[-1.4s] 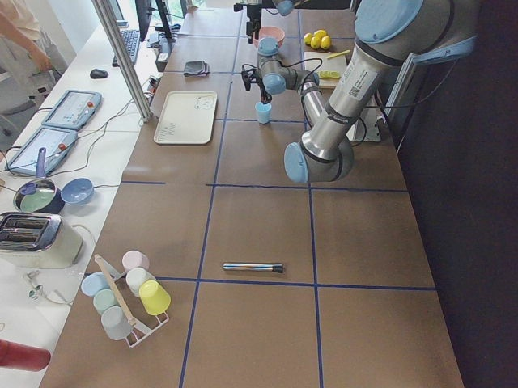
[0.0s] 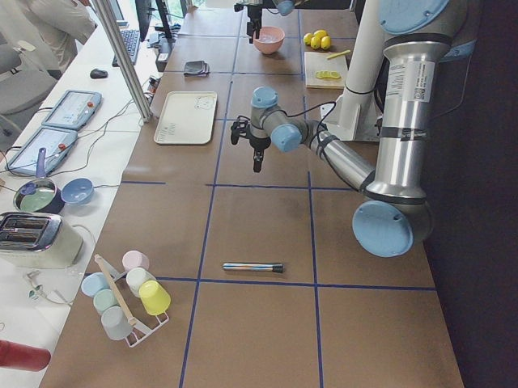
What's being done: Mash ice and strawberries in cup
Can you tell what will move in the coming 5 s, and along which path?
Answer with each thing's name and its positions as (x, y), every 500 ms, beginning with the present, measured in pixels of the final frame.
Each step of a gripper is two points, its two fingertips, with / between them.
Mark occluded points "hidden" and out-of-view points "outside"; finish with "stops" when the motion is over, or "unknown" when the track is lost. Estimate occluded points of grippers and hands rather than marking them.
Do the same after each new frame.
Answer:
steel muddler with black tip: (253, 267) (253, 267) (253, 267) (253, 267) (253, 267) (253, 262) (253, 253) (253, 196) (255, 141) (260, 88) (258, 82)
robot's left gripper: (257, 172)/(259, 156) (247, 229)/(251, 209) (233, 256)/(236, 236) (231, 269)/(232, 248) (234, 275)/(235, 254) (239, 270)/(239, 253) (237, 260)/(238, 253) (230, 205)/(232, 198) (244, 131)/(249, 126) (249, 78)/(254, 75) (251, 72)/(255, 70)

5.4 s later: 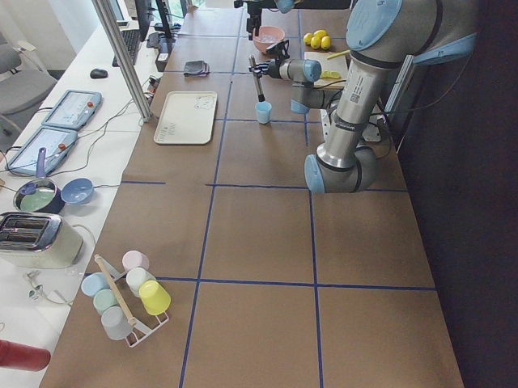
steel muddler with black tip: (257, 78) (258, 84) (260, 90) (260, 84) (261, 74) (257, 86) (252, 107) (253, 155) (255, 197) (259, 229) (261, 250)
robot's left gripper: (250, 70)/(254, 67) (251, 76)/(255, 73) (252, 80)/(256, 78) (254, 81)/(258, 78) (254, 64)/(258, 61) (253, 60)/(257, 58) (241, 98)/(245, 95) (233, 152)/(236, 148) (240, 207)/(240, 202) (246, 244)/(247, 238) (247, 258)/(248, 252)
robot's right gripper: (252, 43)/(258, 39) (252, 43)/(258, 39) (252, 43)/(258, 39) (252, 43)/(258, 39) (252, 43)/(258, 39) (252, 43)/(257, 39) (250, 39)/(256, 35) (251, 38)/(257, 34) (253, 32)/(258, 28) stops

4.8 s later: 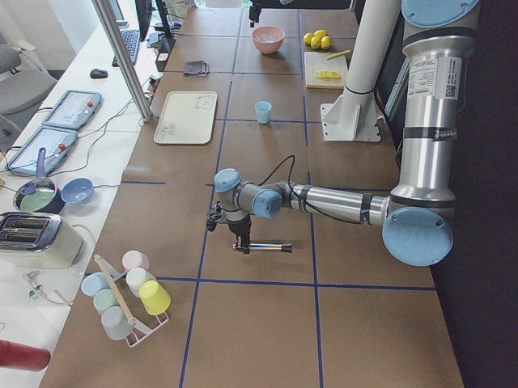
steel muddler with black tip: (262, 247) (260, 254) (257, 261) (256, 264) (256, 266) stops
robot's left gripper: (247, 253)/(249, 247) (244, 265)/(245, 258) (243, 267)/(243, 261) (241, 270)/(242, 264) (241, 271)/(242, 265) (238, 272)/(241, 255) (230, 253)/(233, 230) (230, 265)/(236, 237) (238, 279)/(242, 249) (239, 277)/(239, 247) (239, 275)/(240, 245)
robot's right gripper: (254, 30)/(258, 26) (254, 30)/(258, 26) (254, 30)/(258, 26) (254, 30)/(258, 26) (254, 30)/(258, 26) (254, 30)/(258, 26) (253, 24)/(257, 21) (257, 8)/(259, 3) (264, 5)/outside stops

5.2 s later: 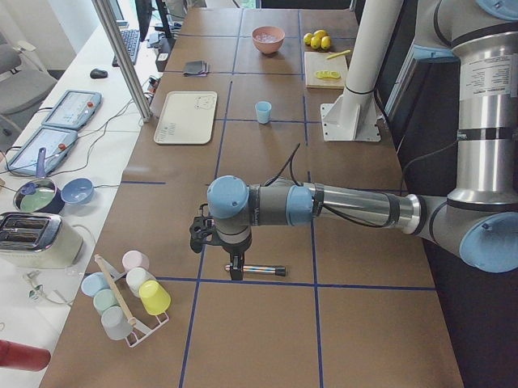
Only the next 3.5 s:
robot's left gripper: (240, 274)/(242, 245) (248, 280)/(249, 250) (253, 274)/(253, 244) stops

